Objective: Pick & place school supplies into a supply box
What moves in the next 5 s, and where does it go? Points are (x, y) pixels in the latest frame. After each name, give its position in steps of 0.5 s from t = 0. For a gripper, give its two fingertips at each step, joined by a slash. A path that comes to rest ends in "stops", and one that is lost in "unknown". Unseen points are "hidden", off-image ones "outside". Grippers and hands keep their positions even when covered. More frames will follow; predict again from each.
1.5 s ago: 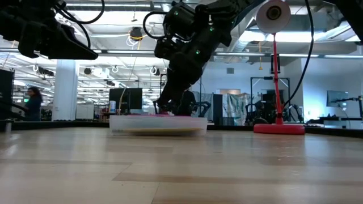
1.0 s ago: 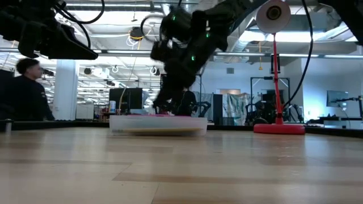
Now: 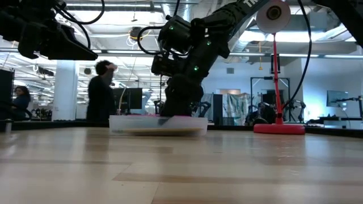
clear supply box with pink lid: (158, 125) (159, 126) (159, 127) (160, 127) (161, 129) (163, 130) stops
robot's left gripper: (98, 56)/(96, 57) (95, 58)/(96, 60) (97, 65)/(99, 66) (102, 76)/(104, 77) (109, 87)/(112, 88) (123, 99)/(125, 101) (127, 106)/(128, 107) (125, 118)/(126, 118) (124, 122)/(124, 123) stops
robot's right gripper: (159, 123)/(159, 123) (159, 124)/(159, 124) (160, 126)/(160, 126) (165, 131)/(165, 131) (171, 134)/(171, 134) (175, 136)/(175, 136) (177, 136)/(177, 136) (178, 137)/(178, 137) (177, 134)/(177, 134) (178, 120)/(178, 120) (196, 102)/(196, 102)

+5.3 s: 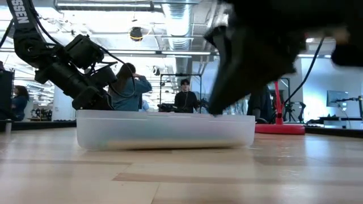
clear supply box with pink lid: (164, 130) (166, 130) (175, 130) (173, 130) (171, 130) (165, 129) (159, 128) (156, 126) (151, 121) (146, 115) (144, 108)
robot's left gripper: (125, 122)/(123, 123) (125, 122)/(123, 122) (124, 122)/(121, 122) (116, 131)/(114, 131) (116, 132)/(113, 132) (114, 131)/(110, 131) (108, 130)/(101, 128) (108, 129)/(99, 128) (113, 123)/(105, 123) (119, 109)/(110, 109) (122, 99)/(112, 99)
robot's right gripper: (208, 110)/(208, 110) (230, 146)/(230, 146) (230, 146)/(230, 146) (232, 143)/(232, 143) (232, 143)/(232, 143) (236, 146)/(236, 146) (237, 141)/(237, 141) (238, 140)/(238, 140) (238, 140)/(238, 140) (231, 139)/(231, 139) (226, 137)/(226, 137)

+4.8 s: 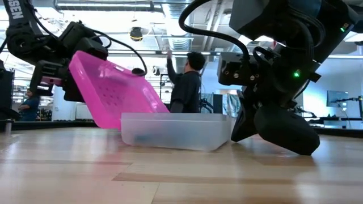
clear supply box with pink lid: (143, 111) (145, 105) (146, 100) (147, 100) (148, 103) (152, 109) (156, 115) (159, 120) stops
robot's left gripper: (121, 103)/(111, 102) (121, 93)/(110, 92) (121, 79)/(109, 79) (126, 73)/(115, 73) (141, 77)/(132, 77) (154, 85)/(146, 86) (157, 89)/(150, 89) (159, 97)/(153, 96) (165, 90)/(160, 90) (166, 92)/(164, 93) (163, 101)/(160, 102)
robot's right gripper: (228, 138)/(228, 138) (217, 134)/(217, 134) (205, 130)/(205, 130) (203, 131)/(203, 131) (201, 129)/(201, 129) (213, 115)/(213, 115) (211, 115)/(211, 115) (215, 93)/(215, 93) (202, 77)/(202, 77) (186, 87)/(186, 87) (186, 99)/(186, 99)

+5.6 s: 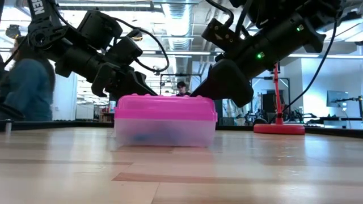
clear supply box with pink lid: (165, 121) (176, 121) stops
robot's left gripper: (162, 101)/(160, 102) (160, 91)/(158, 91) (146, 71)/(144, 72) (141, 64)/(139, 65) (141, 66)/(139, 67) (139, 68)/(139, 69) (137, 65)/(136, 65) (114, 49)/(112, 48) (103, 51)/(101, 50) (97, 49)/(95, 47) (97, 49)/(94, 48)
robot's right gripper: (190, 106)/(190, 106) (195, 98)/(195, 98) (194, 94)/(194, 94) (193, 86)/(193, 86) (216, 25)/(216, 25) (217, 40)/(217, 40) (216, 53)/(216, 53) (241, 41)/(241, 41) (256, 46)/(256, 46) (268, 48)/(268, 48) (289, 30)/(289, 30)

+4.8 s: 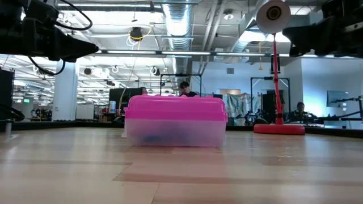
robot's right gripper: (283, 33)/(283, 33) (293, 39)/(293, 39) (286, 51)/(286, 51) stops

